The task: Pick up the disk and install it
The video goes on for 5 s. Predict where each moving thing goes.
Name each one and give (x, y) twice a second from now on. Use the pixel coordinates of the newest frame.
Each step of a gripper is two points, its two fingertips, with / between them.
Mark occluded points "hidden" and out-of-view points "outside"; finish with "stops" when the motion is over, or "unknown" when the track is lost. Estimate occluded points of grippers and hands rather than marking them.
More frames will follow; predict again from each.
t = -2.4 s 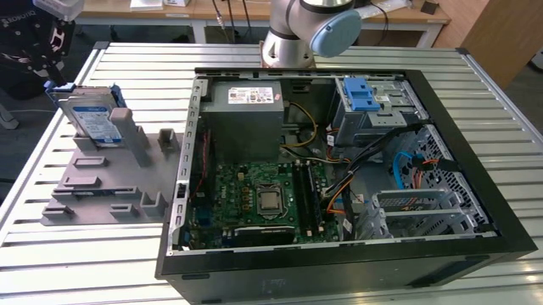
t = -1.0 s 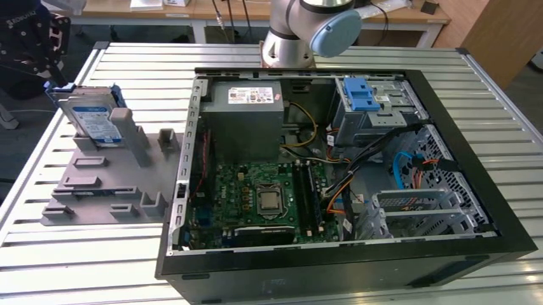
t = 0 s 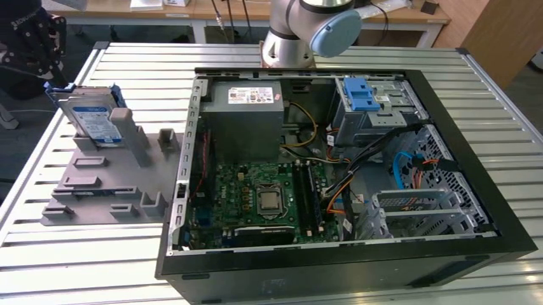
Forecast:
gripper: (62, 89)/(61, 89) (62, 89)/(61, 90) (65, 86)/(60, 92) (68, 81)/(58, 95) (69, 80)/(58, 97) (66, 82)/(56, 98) (68, 84)/(58, 100) (70, 85)/(60, 101) stops

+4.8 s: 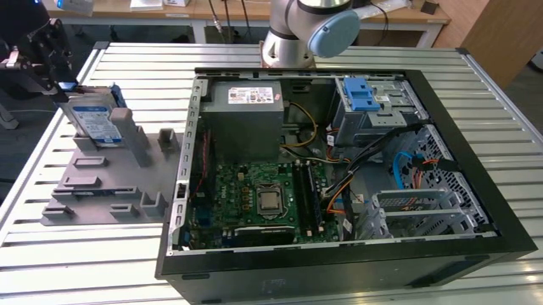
gripper: (72, 88)/(63, 104) (73, 89)/(64, 105) (74, 90)/(65, 106) (75, 91)/(67, 108) (76, 93)/(68, 110) (77, 95)/(69, 112) (78, 98)/(71, 113) stops

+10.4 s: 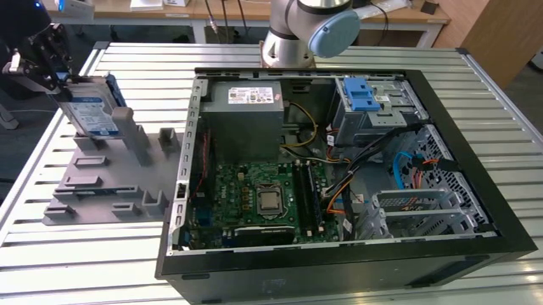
hard disk in blue caddy: (89, 106) (88, 104) (87, 103) (86, 101) (84, 98) (83, 96) (82, 94) (81, 91) (79, 89) (78, 86) (76, 83)
gripper: (72, 93)/(66, 103) (71, 91)/(65, 101) (70, 89)/(63, 99) (68, 87)/(62, 97) (67, 84)/(60, 95) (65, 82)/(59, 92) (63, 79)/(56, 89) (61, 76)/(54, 86) (59, 73)/(52, 83) (57, 70)/(50, 80) (55, 67)/(48, 77)

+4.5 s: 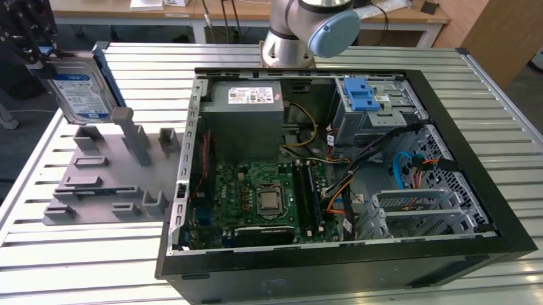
hard disk in blue caddy: (78, 86) (76, 83) (75, 80) (74, 77) (72, 74) (71, 72) (70, 69) (68, 66) (66, 61) (63, 56) (61, 50)
gripper: (57, 70)/(50, 80) (55, 67)/(48, 77) (53, 64)/(46, 74) (52, 61)/(44, 72) (50, 58)/(42, 69) (48, 55)/(40, 66) (46, 52)/(38, 63) (43, 48)/(35, 59) (40, 44)/(32, 54) (37, 39)/(28, 49) (33, 32)/(24, 42)

